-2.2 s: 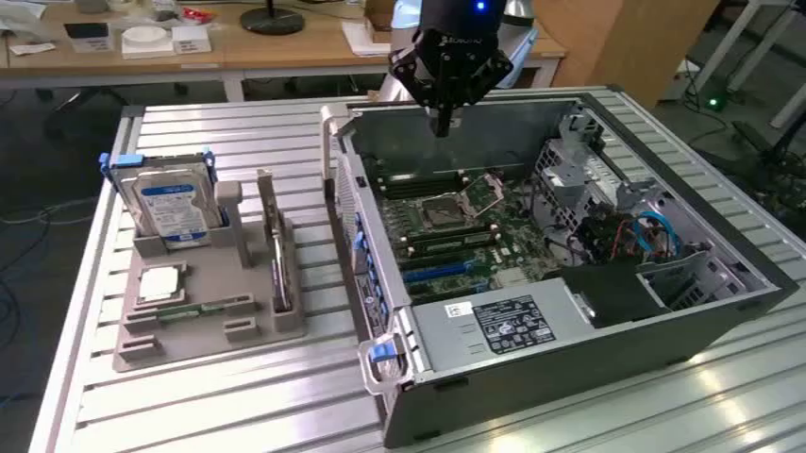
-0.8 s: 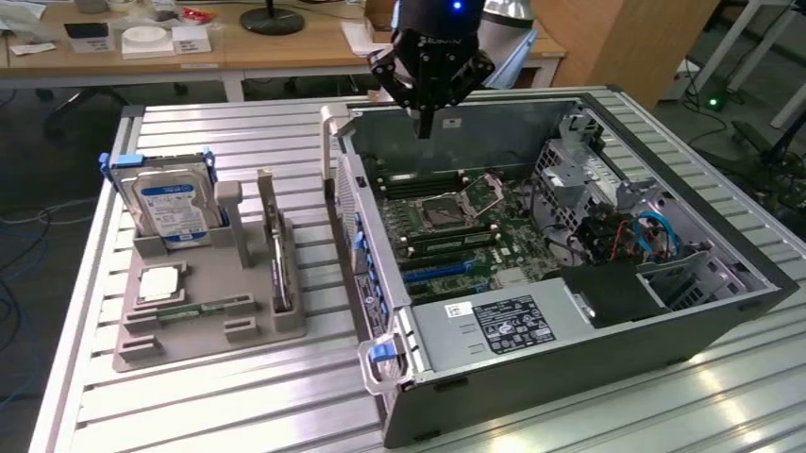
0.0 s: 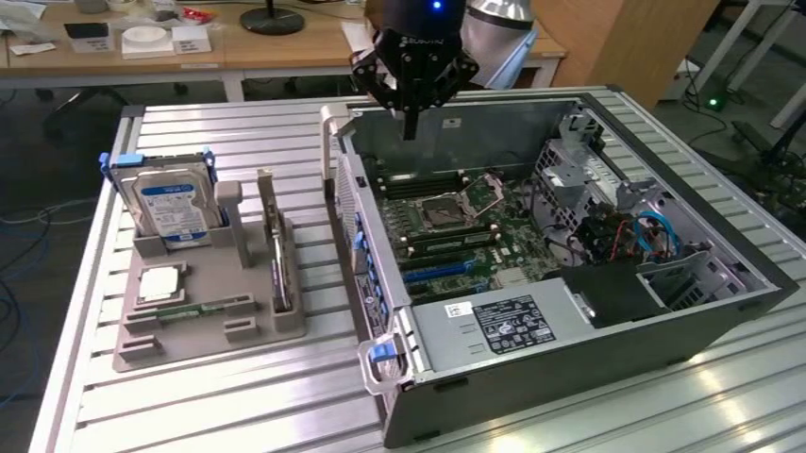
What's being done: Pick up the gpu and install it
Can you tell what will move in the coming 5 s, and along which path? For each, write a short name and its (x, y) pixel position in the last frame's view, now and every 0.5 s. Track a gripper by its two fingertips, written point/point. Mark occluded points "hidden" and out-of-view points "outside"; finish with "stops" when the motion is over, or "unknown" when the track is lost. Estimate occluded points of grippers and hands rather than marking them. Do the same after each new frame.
gripper: (407, 135)/(407, 135) (399, 136)/(399, 136) (391, 136)/(391, 137) (384, 137)/(383, 137) (376, 138)/(375, 138) (368, 139)/(367, 139) (360, 139)/(360, 139) (352, 140)/(352, 140) (344, 141)/(344, 141) (337, 142)/(336, 142) (330, 142)/(329, 142)

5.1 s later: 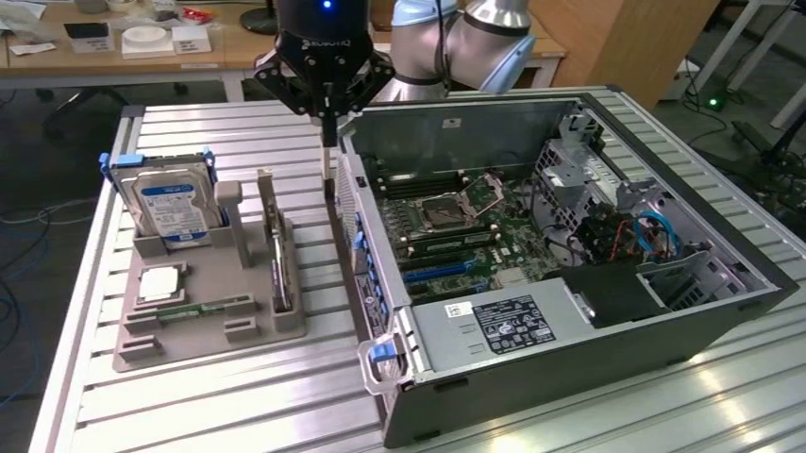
gripper: (329, 142)/(328, 142) (321, 143)/(321, 143) (312, 144)/(312, 144) (302, 145)/(301, 145) (291, 146)/(291, 146) (277, 147)/(276, 147) (262, 149)/(261, 149) (252, 149)/(251, 149) stops

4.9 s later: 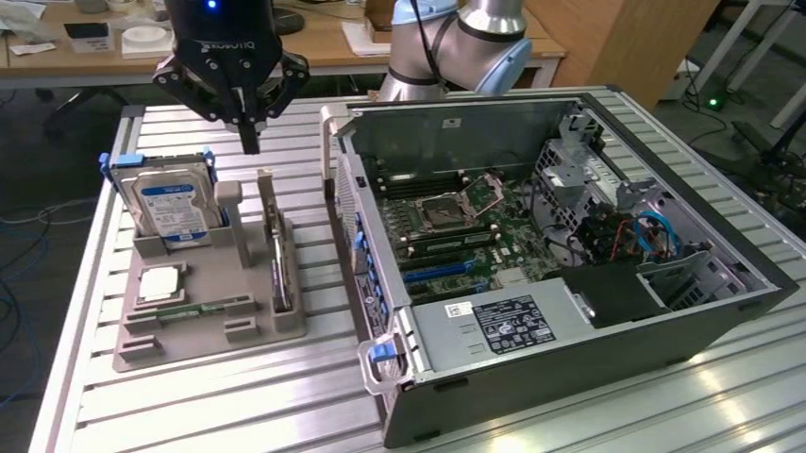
gripper: (252, 149)/(251, 149) (259, 149)/(244, 150) (268, 148)/(236, 150) (270, 148)/(231, 150) (271, 152)/(232, 155) (272, 161)/(233, 165) (273, 169)/(235, 174) (274, 174)/(236, 179) (280, 176)/(230, 182) (283, 178)/(228, 185) (285, 184)/(230, 191)

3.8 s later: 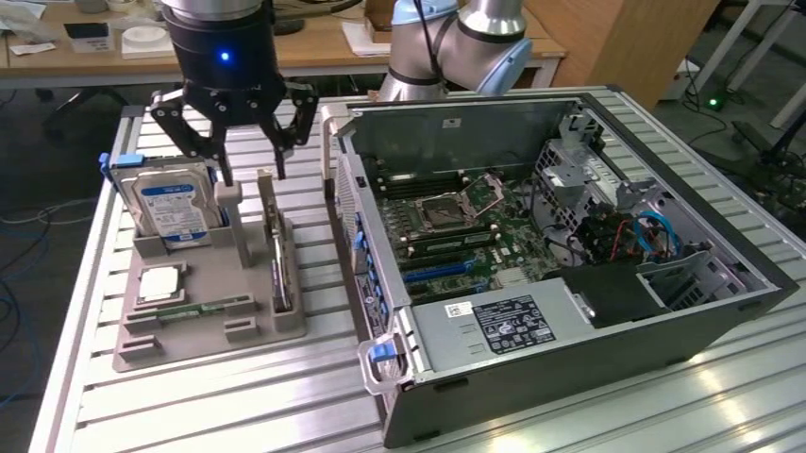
gripper: (275, 176)/(235, 180) (283, 176)/(228, 183) (284, 182)/(230, 188) (285, 188)/(231, 195) (286, 193)/(233, 200) (287, 199)/(235, 206) (288, 204)/(236, 211) (289, 210)/(238, 218) (290, 218)/(239, 225) (291, 224)/(241, 232) (292, 229)/(243, 237)

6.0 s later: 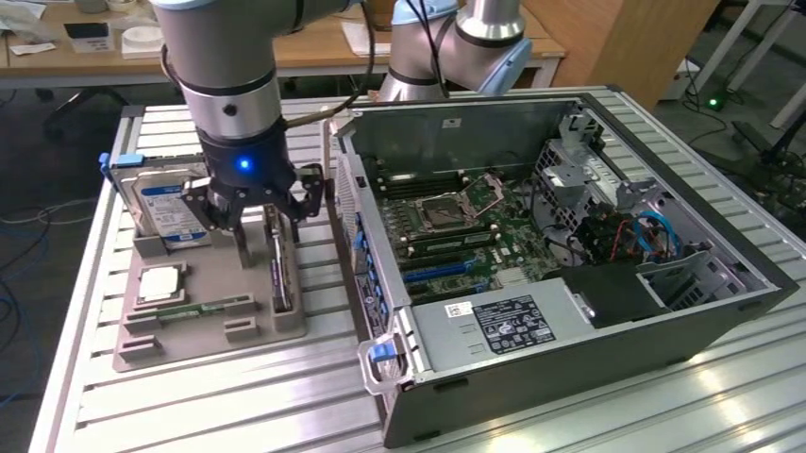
gripper: (293, 237)/(245, 244) (294, 243)/(246, 249) (294, 248)/(247, 254) (295, 252)/(248, 258) (296, 256)/(250, 263) (296, 261)/(251, 267) (297, 262)/(251, 268) (299, 262)/(254, 268) stops

